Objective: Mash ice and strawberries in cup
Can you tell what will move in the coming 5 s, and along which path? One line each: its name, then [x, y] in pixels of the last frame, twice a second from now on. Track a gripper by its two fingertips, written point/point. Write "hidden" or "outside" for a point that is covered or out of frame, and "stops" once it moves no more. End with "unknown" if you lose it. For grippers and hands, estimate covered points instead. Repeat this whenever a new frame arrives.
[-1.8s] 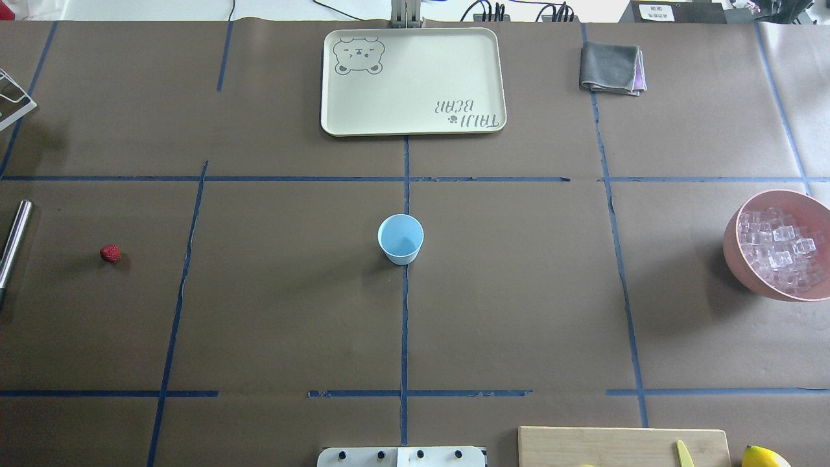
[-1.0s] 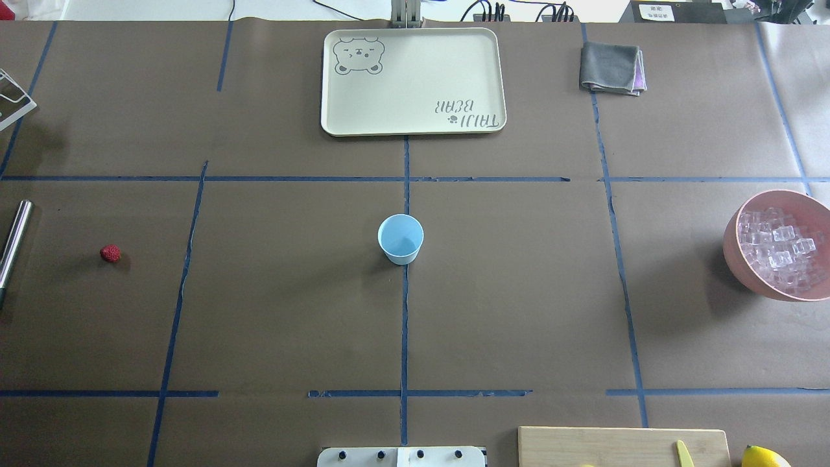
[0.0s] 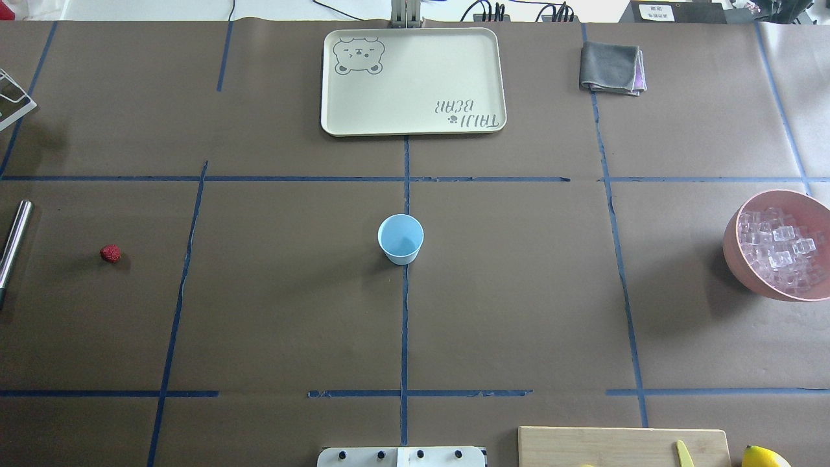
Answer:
robot's right gripper: outside outside outside [822, 216]/outside [804, 240]/outside [792, 256]/[829, 254] [780, 255]/[817, 252] [771, 258]/[806, 255] [770, 262]/[804, 258] stops

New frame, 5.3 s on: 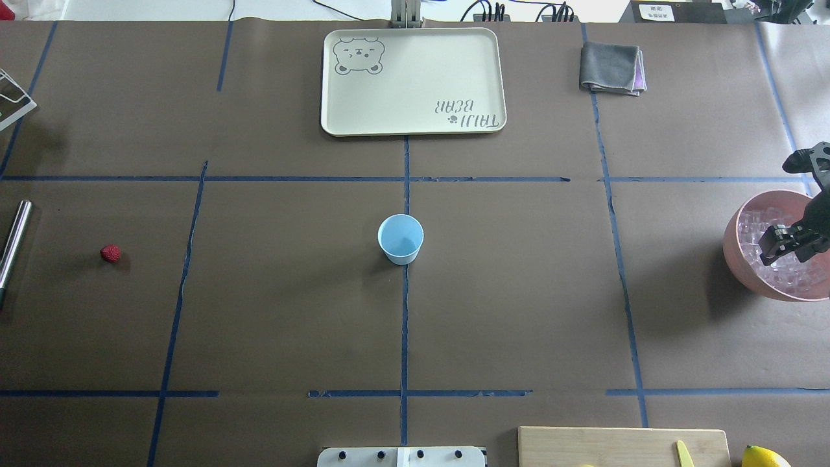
clear ice cube: [781, 258] [782, 260] [801, 254] [768, 225] [671, 175] [527, 180] [425, 201] [407, 212] [402, 221] [399, 230] [399, 237]
robot's right gripper: [764, 261]/[797, 258] [768, 262]/[792, 259] [783, 256]/[796, 255] [799, 223]/[813, 222] [672, 169]/[686, 168] [516, 182]/[531, 182] [409, 204]/[422, 204] [400, 223]/[412, 224] [397, 229]/[409, 229] [392, 229]/[413, 230] [382, 228]/[424, 228]

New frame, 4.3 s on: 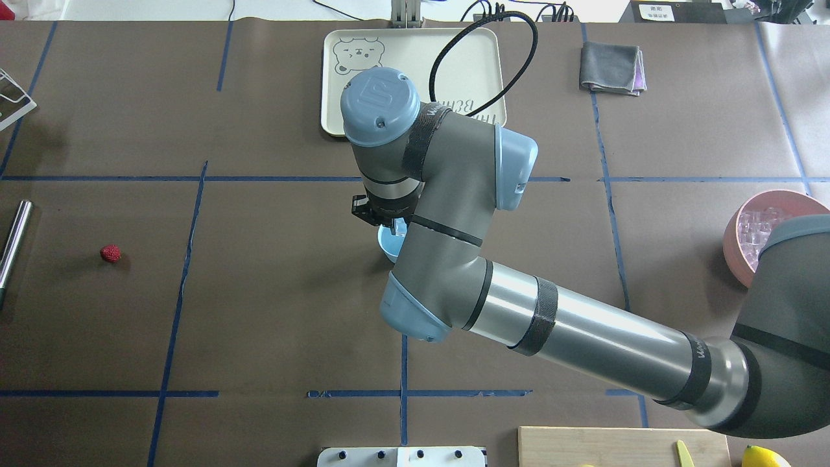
clear ice cube: [399, 227] [399, 234] [398, 241] stops
robot's right gripper: [396, 230]/[409, 230] [385, 228]/[421, 229] [376, 226]/[428, 227] [378, 210]/[432, 212] [497, 177]/[555, 185] [679, 183]/[741, 185] [780, 215]/outside [788, 229]/outside [790, 241]/outside [787, 242]/outside [785, 249]/[826, 244]

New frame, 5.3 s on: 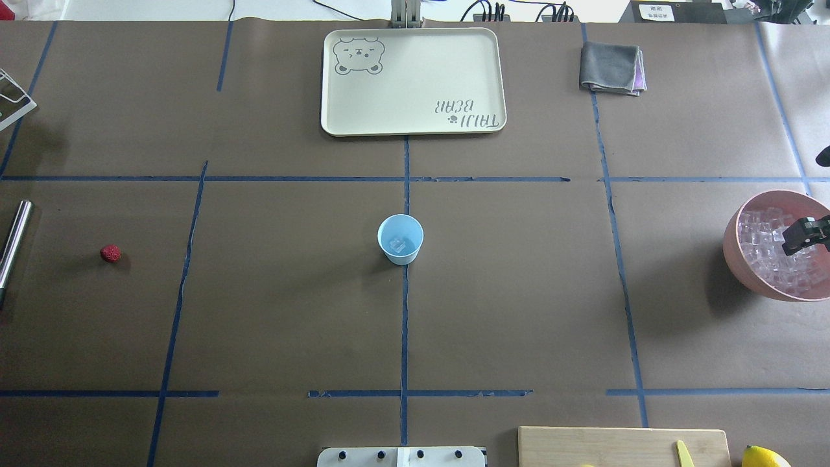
clear ice cube: [804, 246] [808, 247] [811, 248] [813, 248] [798, 201] [645, 184] [513, 200] [406, 231] [399, 231] [392, 232] hidden
robot's right gripper: [786, 251]/[826, 247] [788, 253]/[825, 249] [797, 251]/[812, 250] [825, 248]/outside [804, 214]/[818, 213] [638, 172]/[653, 172] [468, 213]/[482, 214] [402, 233]/[415, 234] [392, 237]/[405, 237] [391, 236]/[404, 237] [382, 234]/[413, 236]

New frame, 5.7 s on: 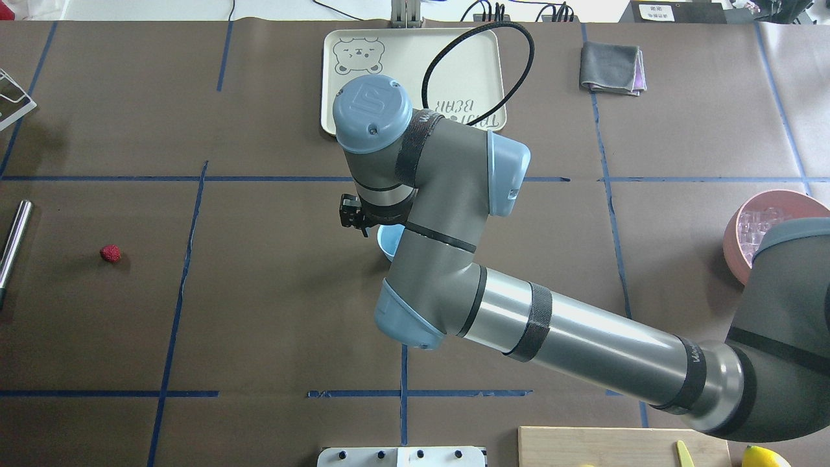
robot's right gripper: [370, 232]/[422, 235] [388, 220]/[443, 224] [531, 194]/[591, 202] [696, 192]/[760, 191] [752, 206]/[811, 202] [766, 220]/[820, 215] [770, 229]/[823, 223] [766, 228]/[817, 223] [767, 228]/[811, 224] [762, 233]/[802, 229] [762, 237]/[799, 232]

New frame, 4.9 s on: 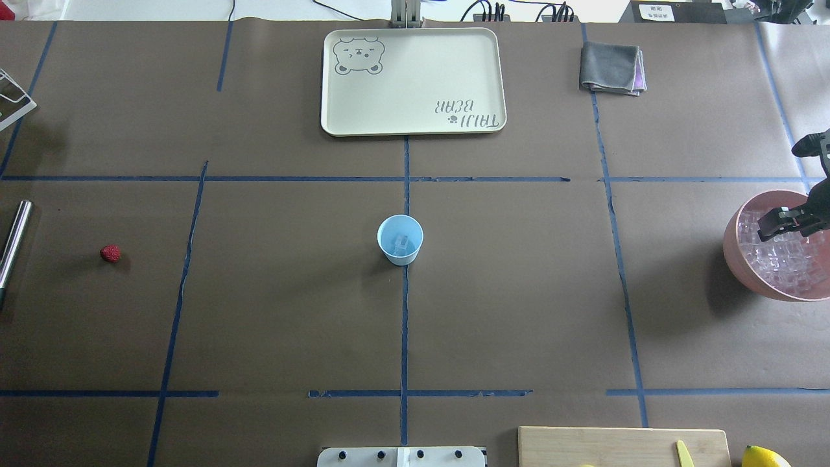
clear ice cube: [783, 233] [785, 234] [790, 235] [747, 205] [611, 195] [468, 209] [415, 226] [402, 234] [399, 235] [400, 238] [403, 244]
robot's right gripper: [762, 236]/[800, 232] [764, 236]/[794, 232] [782, 235]/[794, 234] [761, 211]/[775, 209] [603, 192]/[617, 192] [450, 209]/[463, 211] [407, 228]/[419, 230] [397, 234]/[410, 236] [394, 234]/[407, 235] [392, 233]/[405, 235] [383, 230]/[414, 235]

